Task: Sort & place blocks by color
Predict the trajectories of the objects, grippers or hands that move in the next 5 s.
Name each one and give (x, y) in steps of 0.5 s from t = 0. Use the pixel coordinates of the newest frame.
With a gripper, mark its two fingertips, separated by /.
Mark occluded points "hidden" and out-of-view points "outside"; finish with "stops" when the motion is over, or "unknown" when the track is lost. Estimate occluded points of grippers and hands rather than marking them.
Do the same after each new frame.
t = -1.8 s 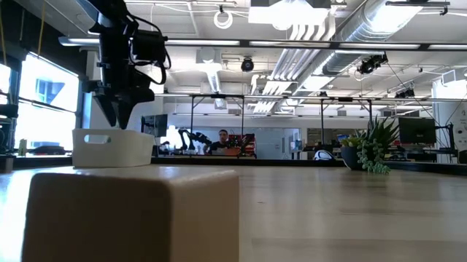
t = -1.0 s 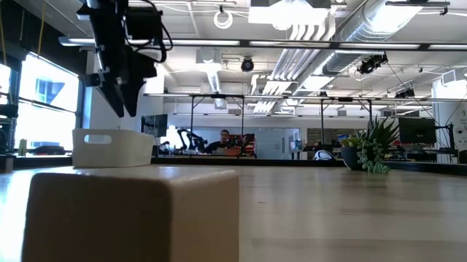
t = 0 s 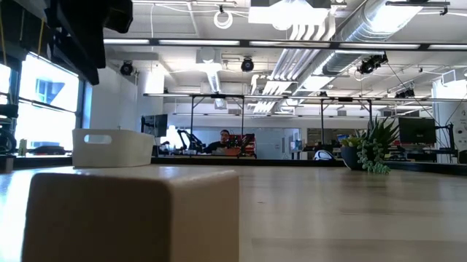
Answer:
red rectangular block: hidden hidden hidden hidden hidden hidden (213, 183) (177, 113) hidden hidden hidden
robot's left gripper: (101, 86)/(107, 73) (78, 79)/(82, 63) (71, 76)/(74, 59) (75, 76)/(78, 59) (79, 76)/(82, 60) (82, 76)/(85, 60) (82, 76)/(85, 60) (90, 70)/(90, 54) (121, 31)/(107, 9) outside outside
robot's right gripper: outside outside (204, 76)/(161, 72) (226, 171)/(181, 151) (229, 203)/(179, 179) (223, 199)/(190, 187) (223, 197)/(209, 192) (160, 111)/(155, 112) (151, 10)/(149, 17) outside outside

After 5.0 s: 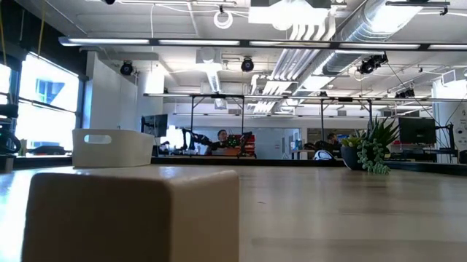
robot's left gripper: outside outside outside outside outside outside outside (173, 44)/(172, 24) (150, 59)/(151, 39) (137, 66)/(135, 48) (135, 68)/(134, 51)

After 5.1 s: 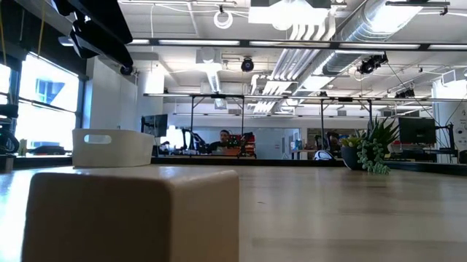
tan wooden block: (133, 221) (133, 221) (133, 221) (133, 221) (131, 221) (120, 221) (112, 218) (103, 187) (75, 57) hidden hidden
robot's left gripper: (135, 69)/(135, 51) (135, 69)/(135, 51) (135, 69)/(135, 51) (135, 69)/(135, 51) (135, 69)/(136, 51) (137, 69)/(138, 52) (137, 69)/(138, 52) (135, 69)/(136, 51) (110, 57)/(95, 35) (46, 22)/outside (75, 5)/outside
robot's right gripper: outside outside outside (209, 3)/(90, 17) (204, 140)/(98, 126) (212, 209)/(103, 179) outside/(118, 249) (151, 210)/(119, 196) (107, 41)/(99, 51) outside outside

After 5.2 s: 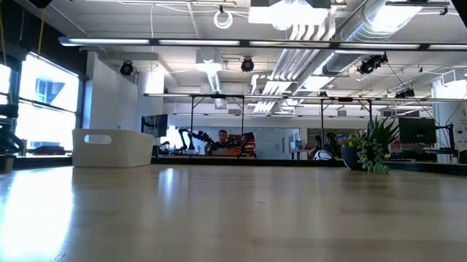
robot's left gripper: (78, 4)/outside outside outside outside outside outside outside outside outside outside (147, 19)/(139, 6)
robot's right gripper: outside outside outside outside outside/(97, 4) outside/(100, 8) outside/(108, 15) (118, 4)/(137, 22) (192, 49)/(192, 52) (239, 81)/(234, 75) (245, 97)/(244, 92)

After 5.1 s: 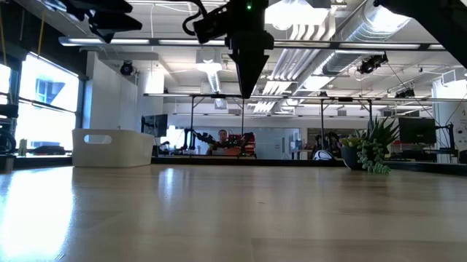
robot's left gripper: (142, 25)/(134, 13) (121, 26)/(110, 11) (119, 45)/(111, 33) (120, 63)/(114, 52) (119, 70)/(113, 61) (119, 72)/(113, 62) (123, 61)/(117, 50) (124, 63)/(118, 55) stops
robot's right gripper: (246, 97)/(244, 93) (291, 93)/(289, 89) (316, 70)/(317, 74) (346, 61)/(345, 73) (352, 74)/(349, 86) (357, 82)/(349, 94) (351, 88)/(347, 98) (353, 95)/(349, 103) stops

